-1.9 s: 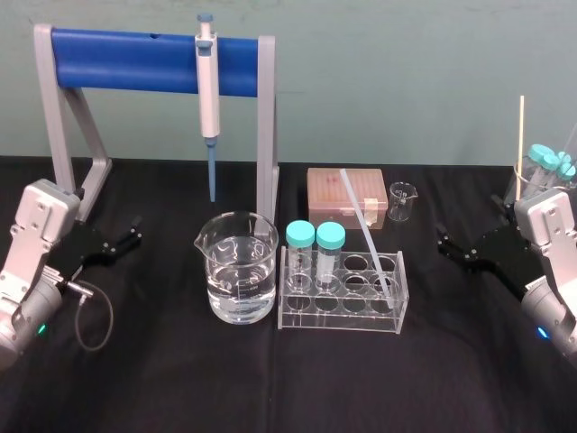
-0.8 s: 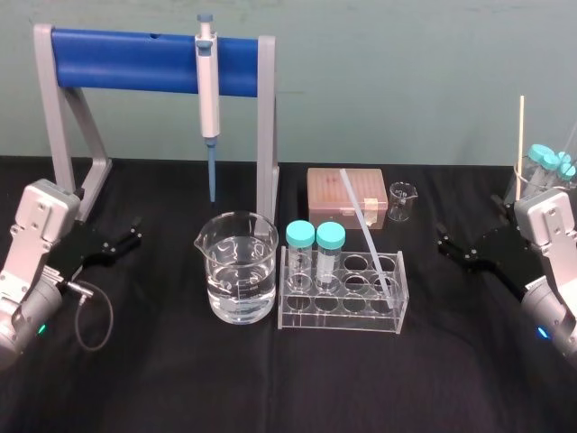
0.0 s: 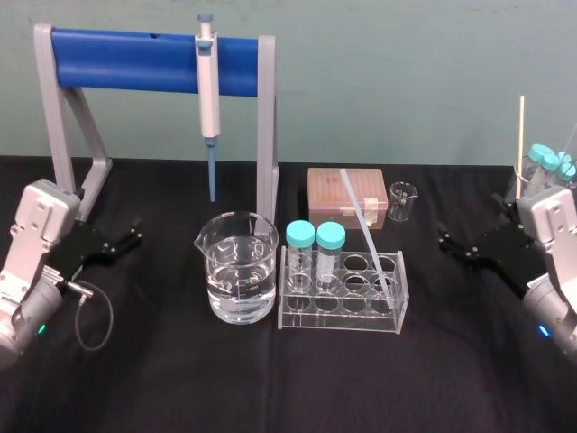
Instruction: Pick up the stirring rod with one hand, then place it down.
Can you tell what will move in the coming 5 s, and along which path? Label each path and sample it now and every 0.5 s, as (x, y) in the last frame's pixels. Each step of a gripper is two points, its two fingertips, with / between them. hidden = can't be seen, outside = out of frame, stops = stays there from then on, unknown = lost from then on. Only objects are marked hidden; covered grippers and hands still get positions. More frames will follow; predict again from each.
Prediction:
translucent white stirring rod: (369, 239) (369, 239) (369, 239) (369, 239) (369, 239) (369, 239) (369, 239) (369, 238) (371, 238) (372, 229) (377, 210)
robot's right gripper: (438, 221)/(488, 197) (409, 186)/(455, 170) (361, 186)/(402, 164) (347, 205)/(385, 181) (331, 203)/(368, 179) (324, 203)/(361, 180) (327, 201)/(358, 181) (336, 195)/(351, 185) (344, 192)/(348, 190) (345, 191)/(348, 189) (360, 163)/(364, 161)

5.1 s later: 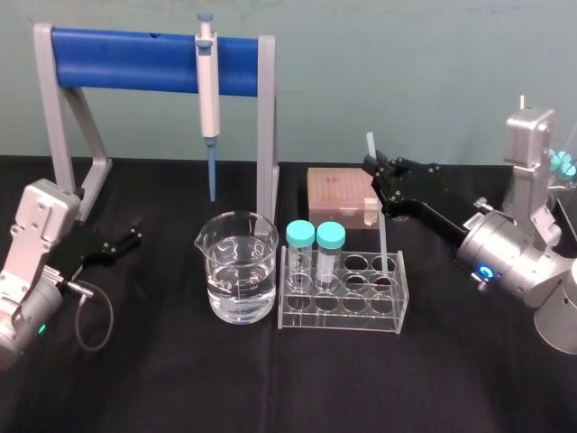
translucent white stirring rod: (380, 205) (399, 154) (425, 150) (431, 152) (430, 152) (428, 152) (427, 152) (426, 152) (425, 152) stops
robot's right gripper: (364, 156)/(368, 154) (395, 100)/(399, 97) (419, 98)/(423, 96) (426, 101)/(430, 99) (423, 100)/(428, 98) (422, 100)/(426, 98) (420, 101)/(425, 99) (419, 101)/(424, 99) (418, 100)/(422, 98) stops

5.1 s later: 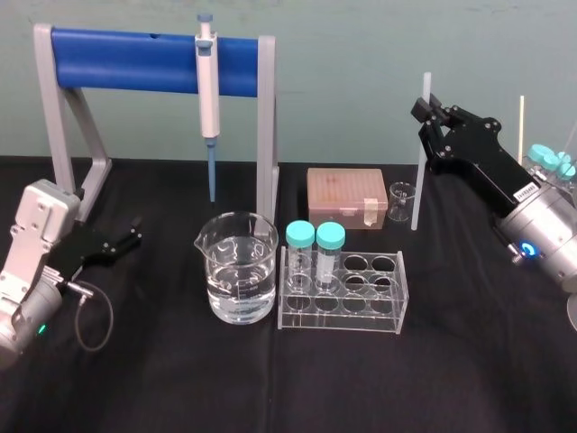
translucent white stirring rod: (421, 152) (420, 153) (418, 154) (397, 161) (378, 192) (379, 200) (379, 207) (379, 215) (379, 225) (381, 231) (381, 232)
robot's right gripper: (414, 101)/(419, 99) (413, 103)/(418, 100) (411, 103)/(416, 101) (386, 112)/(391, 110) (365, 144)/(369, 142) (367, 150)/(371, 148) (369, 160)/(373, 158) (367, 169)/(370, 167) (367, 179)/(371, 177) (368, 186)/(372, 184) (369, 186)/(373, 184)

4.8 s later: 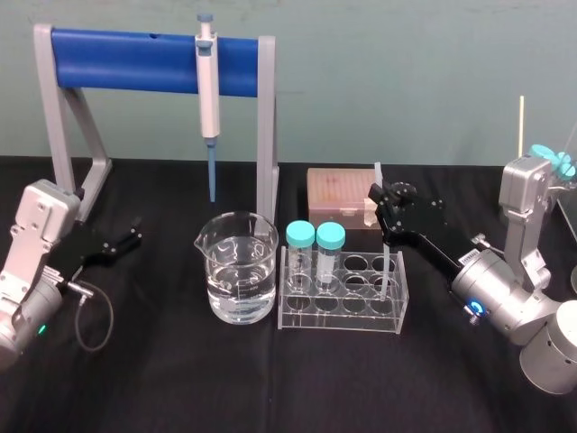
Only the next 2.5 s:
translucent white stirring rod: (384, 232) (377, 233) (371, 237) stops
robot's right gripper: (370, 186)/(374, 184) (362, 187)/(376, 180) (350, 190)/(385, 174) (373, 164)/(419, 148) (412, 179)/(462, 171) (412, 176)/(461, 169)

